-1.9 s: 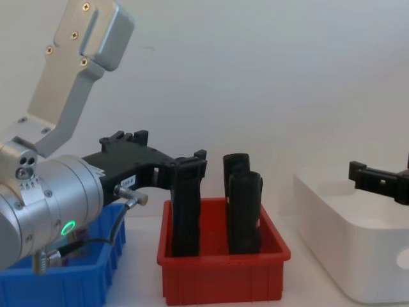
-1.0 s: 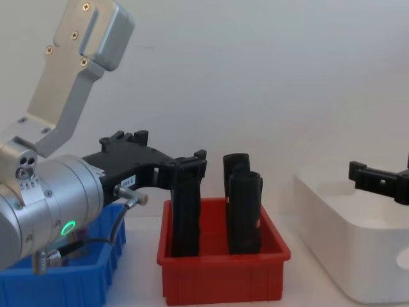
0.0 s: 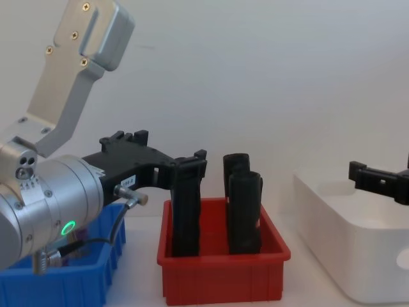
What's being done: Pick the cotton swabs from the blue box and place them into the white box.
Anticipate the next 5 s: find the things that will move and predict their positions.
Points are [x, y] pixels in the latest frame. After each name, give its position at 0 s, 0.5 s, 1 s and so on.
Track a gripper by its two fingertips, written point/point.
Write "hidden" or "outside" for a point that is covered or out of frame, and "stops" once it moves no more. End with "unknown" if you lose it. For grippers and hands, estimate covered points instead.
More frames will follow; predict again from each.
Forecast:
clear swab jar with teal lid: [51, 258] [51, 258] [51, 258] [51, 258] [51, 258] [51, 258] [51, 258] [51, 258] [54, 255] [83, 217] [111, 179]
left gripper: [201, 160]/[142, 139] [185, 161]/[127, 143] [159, 169]/[103, 155] [123, 187]/[67, 178] [97, 205]/[43, 199] [85, 220]/[32, 215] [73, 236]/[22, 230] [72, 242]/[37, 238] [70, 239]/[42, 235] [98, 198]/[71, 195] [126, 157]/[101, 154]

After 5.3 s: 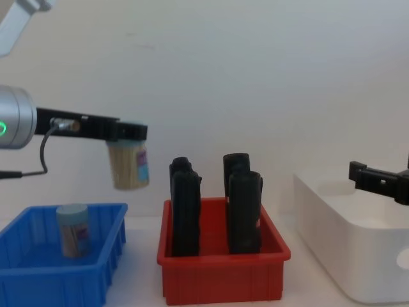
clear swab jar with teal lid: [128, 156] [159, 135] [172, 125] [176, 123] [177, 122] [178, 122] [178, 122] [178, 122] [181, 120] [188, 117] [194, 115]
left gripper: [143, 132]/[118, 130] [174, 106]/[149, 105] [187, 95]/[162, 96] [191, 92]/[166, 93] [192, 91]/[168, 92] [193, 91]/[168, 92] [193, 91]/[168, 91] [193, 91]/[168, 91] [194, 91]/[164, 91] [196, 91]/[158, 90] [198, 91]/[152, 90]
right gripper: [354, 171]/[408, 161] [353, 171]/[408, 161] [336, 172]/[394, 157] [283, 172]/[338, 148] [232, 170]/[283, 137] [198, 161]/[248, 131] [170, 153]/[220, 126] [155, 148]/[204, 126] [156, 146]/[200, 127] [164, 144]/[202, 127] [171, 142]/[204, 127]

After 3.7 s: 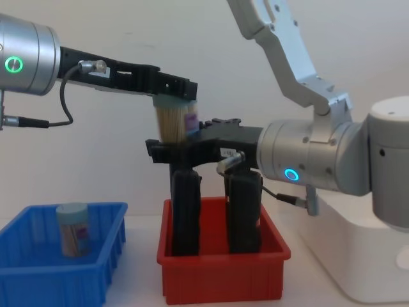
clear swab jar with teal lid: [178, 122] [184, 119] [190, 116] [208, 112] [277, 107] [362, 123] [401, 148] [395, 168] [381, 219] [370, 248] [366, 247]
left gripper: [193, 91]/[168, 91] [195, 91]/[162, 91] [197, 91]/[156, 90] [199, 91]/[151, 90] stops
right gripper: [151, 148]/[199, 127] [159, 145]/[201, 127] [167, 143]/[203, 127] [185, 139]/[218, 126] [252, 131]/[290, 123] [335, 145]/[375, 139] [374, 169]/[408, 166] [370, 188]/[405, 186] [357, 194]/[399, 188] [350, 190]/[397, 181] [350, 181]/[400, 171]

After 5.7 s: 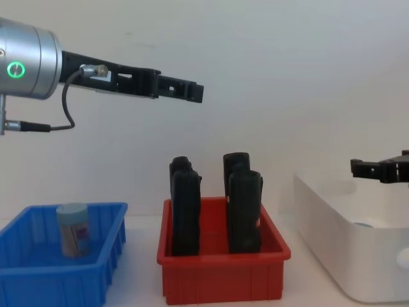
left gripper: [199, 93]/[151, 91] [199, 122]/[147, 113] [199, 146]/[144, 127] [201, 159]/[142, 138] stops
right gripper: [355, 168]/[406, 158] [356, 170]/[408, 161] [355, 172]/[408, 162] [354, 171]/[408, 161] [354, 171]/[408, 161] [352, 172]/[408, 162] [332, 180]/[387, 167] [298, 184]/[347, 170] [263, 189]/[307, 173] [238, 198]/[279, 181] [231, 208]/[270, 191]

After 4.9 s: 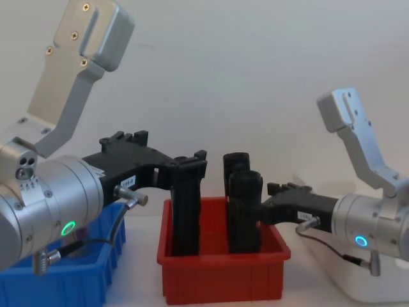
black roll of trash bags: [245, 221] [245, 221] [245, 211] [246, 202] [278, 178] [318, 150] [358, 123] [378, 165] [397, 207] [384, 236] [376, 241]
right gripper: [233, 206]/[272, 189] [225, 214]/[261, 199] [227, 203]/[260, 190] [230, 191]/[258, 181] [262, 164]/[292, 157] [302, 134]/[335, 129] [343, 103]/[378, 100] [364, 115]/[391, 111] [386, 126]/[404, 122] [393, 133]/[408, 129] [392, 133]/[408, 129]

